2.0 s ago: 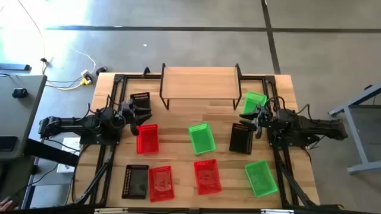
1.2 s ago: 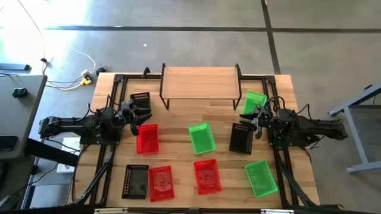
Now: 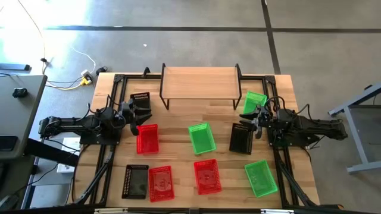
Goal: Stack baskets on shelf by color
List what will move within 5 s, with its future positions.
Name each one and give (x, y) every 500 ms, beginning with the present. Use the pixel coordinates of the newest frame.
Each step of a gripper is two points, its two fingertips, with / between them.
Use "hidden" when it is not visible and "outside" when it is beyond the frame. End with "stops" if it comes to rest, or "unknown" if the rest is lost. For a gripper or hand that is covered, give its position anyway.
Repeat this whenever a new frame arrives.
robot's right gripper: (239, 121)/(239, 116) (239, 121)/(239, 116) (239, 121)/(239, 116) (239, 121)/(239, 116) (239, 120)/(239, 116) (241, 108)/(242, 107) (247, 100)/(247, 99) (254, 96)/(256, 93) (252, 109)/(256, 106) (247, 117)/(253, 112) (246, 119)/(251, 114)

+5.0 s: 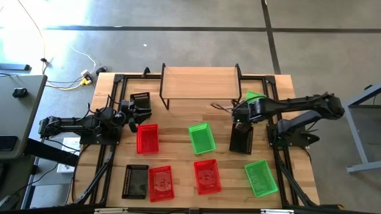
green plastic basket: (254, 105) (254, 105) (254, 105) (254, 105) (255, 106) (261, 108) (263, 110) (265, 99) (266, 87) (256, 74) (245, 60)
robot's right gripper: (246, 119)/(251, 114) (247, 120)/(252, 115) (248, 120)/(252, 115) (250, 119)/(254, 115) (252, 119)/(253, 117) (254, 118)/(254, 118) (254, 120)/(254, 120) (256, 116)/(256, 116) (258, 94)/(258, 94) (258, 75)/(258, 75) (242, 69)/(242, 69)

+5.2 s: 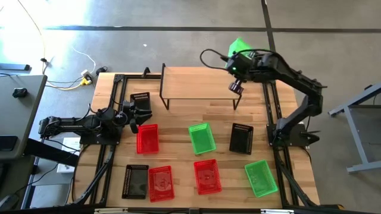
green plastic basket: (241, 55) (234, 66) (228, 77) (227, 80) stops
robot's left gripper: (152, 113)/(152, 116) (152, 113)/(153, 116) (152, 113)/(153, 116) (152, 114)/(153, 117) (152, 114)/(153, 117) (152, 114)/(153, 117) (150, 111)/(149, 115) (147, 114)/(146, 119) (148, 133)/(147, 138) (147, 144)/(147, 150) (146, 149)/(146, 155)
robot's right gripper: (238, 72)/(238, 72) (229, 85)/(229, 85) (225, 91)/(225, 91) (227, 93)/(227, 93) (227, 93)/(227, 91) (224, 94)/(225, 90) (217, 86)/(219, 82) (215, 81)/(218, 78) stops

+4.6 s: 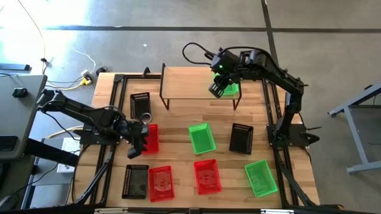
red plastic basket: (148, 139) (148, 139) (148, 139) (154, 141) (159, 135) (161, 117) (163, 96) (166, 74) (170, 77) (172, 81) (173, 82)
robot's left gripper: (147, 145)/(147, 151) (146, 150)/(146, 156) (145, 152)/(146, 155) (150, 157)/(150, 158) (152, 145)/(152, 145) (154, 130)/(154, 130) (156, 110)/(156, 111) (160, 88)/(160, 88) (163, 92)/(163, 92) (166, 97)/(166, 97) (170, 95)/(170, 95)
robot's right gripper: (215, 81)/(218, 78) (216, 81)/(218, 78) (216, 81)/(218, 78) (216, 81)/(218, 78) (215, 81)/(218, 78) (215, 81)/(218, 78) (214, 83)/(217, 80) (213, 85)/(217, 82) (213, 87)/(216, 85) (211, 88)/(214, 86) (209, 91)/(213, 89)

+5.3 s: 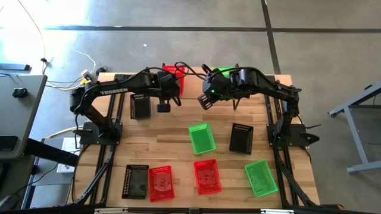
black plastic basket: (241, 139) (241, 139) (241, 139) (241, 139) (241, 139) (241, 139) (241, 139) (241, 138) (242, 138) (240, 139) (226, 131)
robot's left gripper: (170, 94)/(170, 94) (170, 93)/(170, 94) (170, 91)/(170, 96) (169, 85)/(170, 91) (165, 87)/(166, 93) (161, 86)/(163, 92) (161, 90)/(163, 96) (159, 91)/(161, 97) stops
robot's right gripper: (209, 93)/(212, 91) (209, 94)/(212, 91) (207, 104)/(210, 101) (209, 122)/(211, 119) (223, 140)/(224, 137) (235, 152)/(236, 148) (238, 155)/(238, 151) (239, 154)/(239, 150) (240, 153)/(241, 150) (237, 157)/(237, 157) (223, 155)/(223, 155)

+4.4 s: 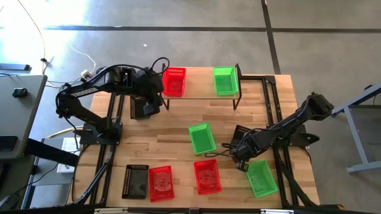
black plastic basket: (242, 141) (228, 133) (215, 124) (205, 90) (204, 64) (202, 60) (200, 71) (199, 80) stops
robot's right gripper: (240, 156)/(240, 156) (227, 157)/(227, 157) (212, 139)/(212, 139) (205, 106)/(205, 106) (206, 79)/(206, 79) (203, 77)/(203, 77) (202, 87)/(202, 87) (201, 94)/(201, 94) (202, 94)/(202, 94) (201, 93)/(201, 93) (200, 93)/(200, 90)

